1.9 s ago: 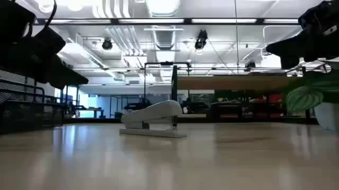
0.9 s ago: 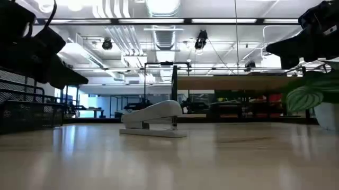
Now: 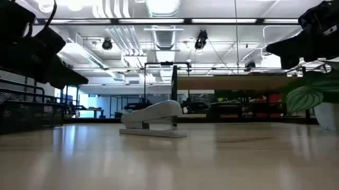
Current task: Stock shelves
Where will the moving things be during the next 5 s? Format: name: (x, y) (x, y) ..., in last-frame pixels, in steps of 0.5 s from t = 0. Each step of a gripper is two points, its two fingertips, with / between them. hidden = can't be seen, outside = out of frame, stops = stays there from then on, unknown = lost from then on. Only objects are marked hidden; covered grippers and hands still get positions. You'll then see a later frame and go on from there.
right gripper: (266, 48)/(267, 50) (266, 48)/(267, 50) (266, 48)/(267, 50) (266, 48)/(267, 50) (266, 48)/(267, 50) (270, 30)/(269, 34) (272, 22)/(270, 28) (257, 21)/(256, 26) (234, 12)/(232, 17) (189, 18)/(189, 22) (166, 29)/(167, 34)

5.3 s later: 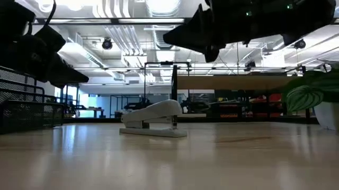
right gripper: (163, 36)/(165, 41) (167, 40)/(169, 45) outside (167, 14)/(169, 20) (160, 19)/(162, 25) (163, 14)/(165, 18) (169, 3)/(171, 7) (170, 29)/(174, 34) (167, 67)/(172, 71) (165, 85)/(172, 90) (164, 90)/(171, 96)

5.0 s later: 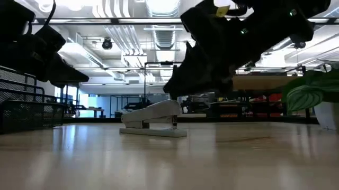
light gray stapler: (153, 119) (153, 119) (151, 119) (148, 119) (146, 117) (145, 109) (156, 80) (177, 51) (224, 92) (251, 120) (252, 120)
right gripper: (164, 90)/(171, 96) (162, 91)/(169, 97) (152, 100)/(163, 103) (144, 114)/(154, 112) (145, 114)/(152, 112) (145, 106)/(151, 104) (150, 72)/(156, 73) (169, 38)/(176, 41) (183, 35)/(188, 38) (203, 56)/(207, 58) (231, 92)/(236, 93)

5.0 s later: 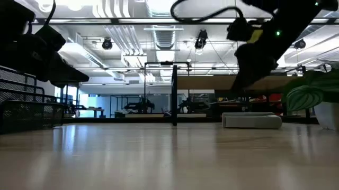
light gray stapler: (252, 120) (252, 120) (254, 117) (257, 117) (245, 100) (229, 79) (213, 58) (226, 58) (246, 63) (249, 71) (249, 71)
right gripper: (231, 92)/(236, 93) (232, 103)/(240, 103) (237, 119)/(244, 115) (240, 127)/(246, 122) (227, 110)/(233, 107) (211, 88)/(217, 86) (195, 65)/(201, 64) (212, 69)/(216, 67) (237, 74)/(235, 71) (242, 77)/(238, 75) (240, 77)/(237, 75)

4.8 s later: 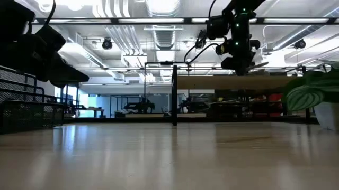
right gripper: (241, 77)/(238, 75) (238, 77)/(235, 75) (237, 70)/(242, 65) (244, 55)/(249, 54) (257, 51)/(259, 50) (263, 62)/(264, 61) (264, 67)/(265, 65) (266, 71)/(263, 68) (265, 72)/(261, 67) (257, 71)/(255, 67) (259, 74)/(250, 67)

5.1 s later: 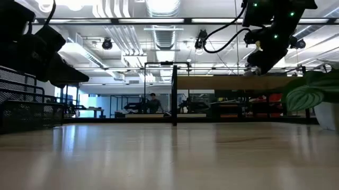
light gray stapler: (253, 71) (254, 72) (254, 73) (254, 73) (254, 73) (254, 73) (254, 73) (254, 73) (264, 73) (267, 73) (270, 73)
right gripper: (260, 75)/(249, 68) (262, 76)/(253, 69) (265, 71)/(257, 68) (262, 61)/(251, 60) (255, 59)/(242, 58) (249, 62)/(236, 62) (251, 67)/(238, 67) (253, 72)/(242, 73) (263, 71)/(251, 73) (267, 71)/(255, 75) (271, 71)/(257, 76)

